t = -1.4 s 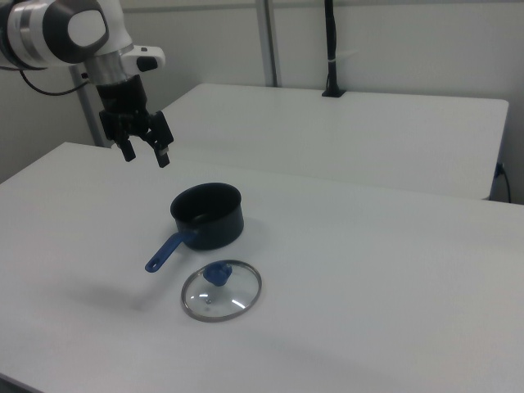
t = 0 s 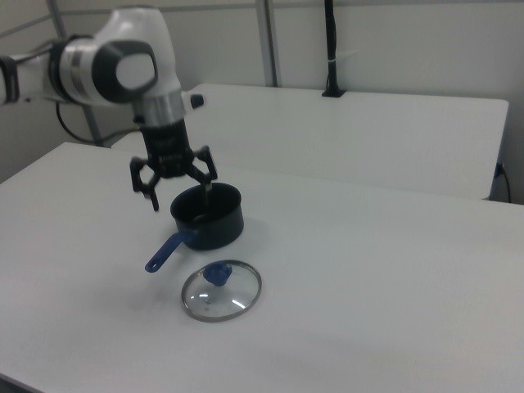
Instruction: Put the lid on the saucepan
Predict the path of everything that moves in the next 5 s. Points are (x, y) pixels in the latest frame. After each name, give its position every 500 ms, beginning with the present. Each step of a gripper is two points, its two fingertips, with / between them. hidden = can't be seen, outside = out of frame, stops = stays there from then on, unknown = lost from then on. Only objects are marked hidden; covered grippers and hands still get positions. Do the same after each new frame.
glass lid with blue knob: (221, 291) (221, 291) (221, 291) (222, 290) (222, 290) (233, 280) (247, 260) (228, 233) (209, 206) (201, 196) (202, 199)
robot gripper: (156, 210)/(207, 203) (184, 249)/(226, 235) (205, 279)/(239, 259) (207, 281)/(237, 263) (209, 283)/(236, 267) (220, 274)/(245, 260) (232, 254)/(260, 242) (211, 225)/(238, 217) (190, 197)/(216, 192) (182, 185)/(206, 182) (184, 187)/(206, 184)

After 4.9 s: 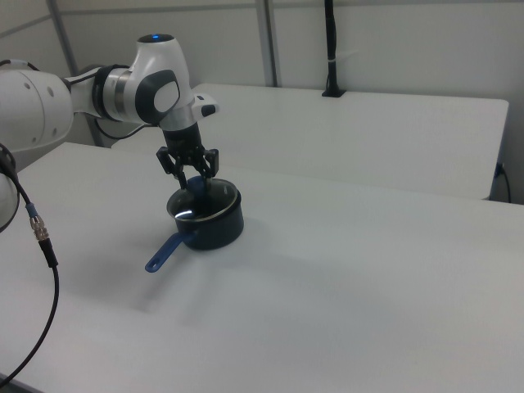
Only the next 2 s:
robot gripper: (183, 188)/(206, 184) (184, 187)/(207, 183) (182, 181)/(214, 182) (172, 168)/(208, 172) (160, 154)/(195, 160)

